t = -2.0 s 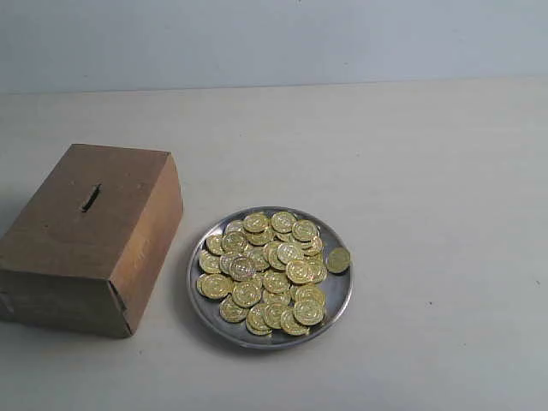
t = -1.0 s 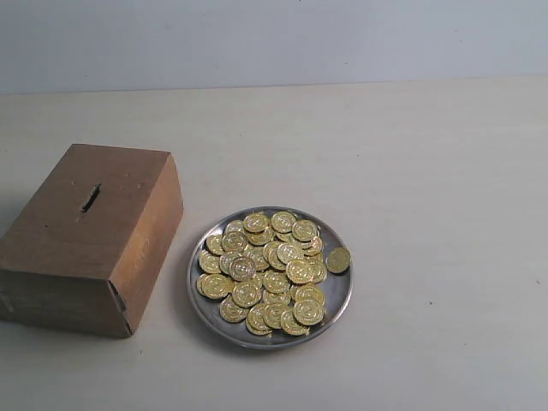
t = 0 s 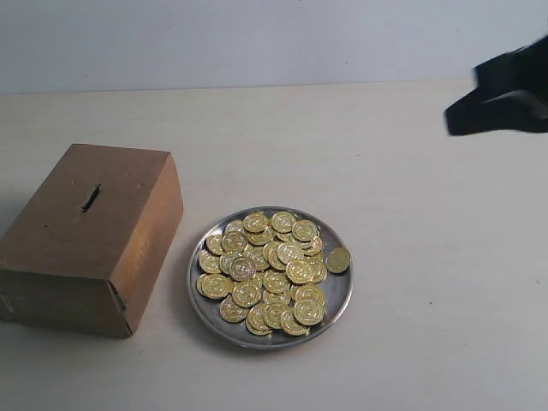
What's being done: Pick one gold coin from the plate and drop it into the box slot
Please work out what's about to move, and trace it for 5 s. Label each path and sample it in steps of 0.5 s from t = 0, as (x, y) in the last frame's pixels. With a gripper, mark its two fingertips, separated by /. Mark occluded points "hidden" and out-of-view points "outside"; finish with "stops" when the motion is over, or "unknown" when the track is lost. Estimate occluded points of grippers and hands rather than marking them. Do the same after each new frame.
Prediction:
gold coin: (299, 271) (299, 271) (299, 271) (299, 272) (300, 272) (301, 272) (300, 266) (289, 249) hidden (237, 276) (232, 271)
robot's left gripper: outside outside outside outside outside outside outside outside (53, 214)/(54, 215) (200, 256)/(198, 262) (225, 245)/(209, 296)
robot's right gripper: (456, 125)/(456, 125) (308, 239)/(308, 239) (261, 271)/(309, 247) (275, 290)/(315, 268) (274, 287)/(313, 266) (285, 283)/(318, 264) (289, 280)/(315, 265) (267, 260)/(286, 236) (246, 301)/(251, 267) (234, 309)/(239, 274) (225, 301)/(230, 265)

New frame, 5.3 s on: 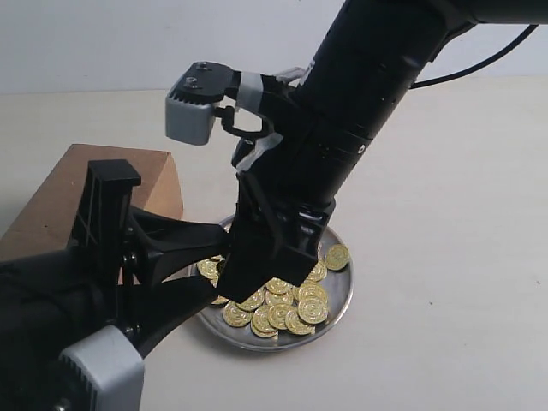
gold coin: (230, 268) hidden hidden hidden (149, 106) (101, 154) (64, 189) (74, 182) (83, 186) hidden hidden
robot's left gripper: (243, 239)/(226, 291) (249, 266)/(246, 274) (246, 277)/(245, 279) (90, 122)/(92, 124) (145, 118)/(146, 119) (82, 160)/(83, 160) (69, 191)/(71, 191) (80, 181)/(82, 181) (90, 191)/(92, 192) (89, 191)/(94, 192) (85, 152)/(90, 153)
robot's right gripper: (225, 301)/(230, 265) (227, 305)/(231, 268) (228, 309)/(233, 259) outside outside outside outside outside outside outside outside

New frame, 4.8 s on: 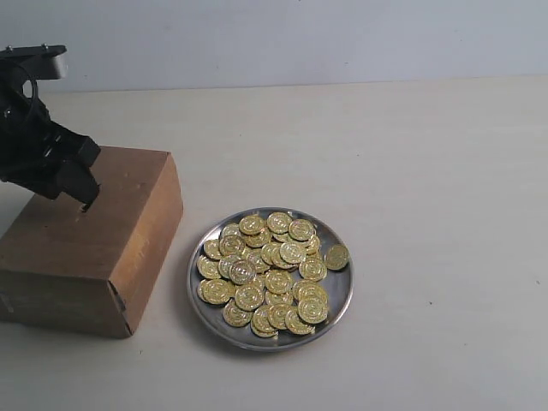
robot's left gripper: (74, 188)/(110, 195) (37, 52)/(38, 52) outside outside (12, 300)/(12, 301) stops
robot's right gripper: outside outside outside (538, 258)/(538, 258) (522, 282)/(522, 282) outside outside outside stops

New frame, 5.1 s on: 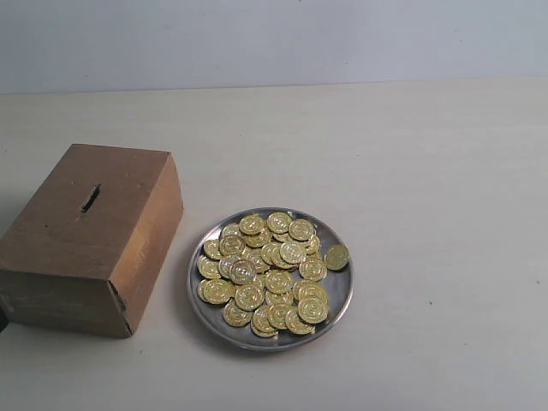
robot's left gripper: (13, 302)/(14, 303) (6, 297)/(7, 298) outside outside outside stops

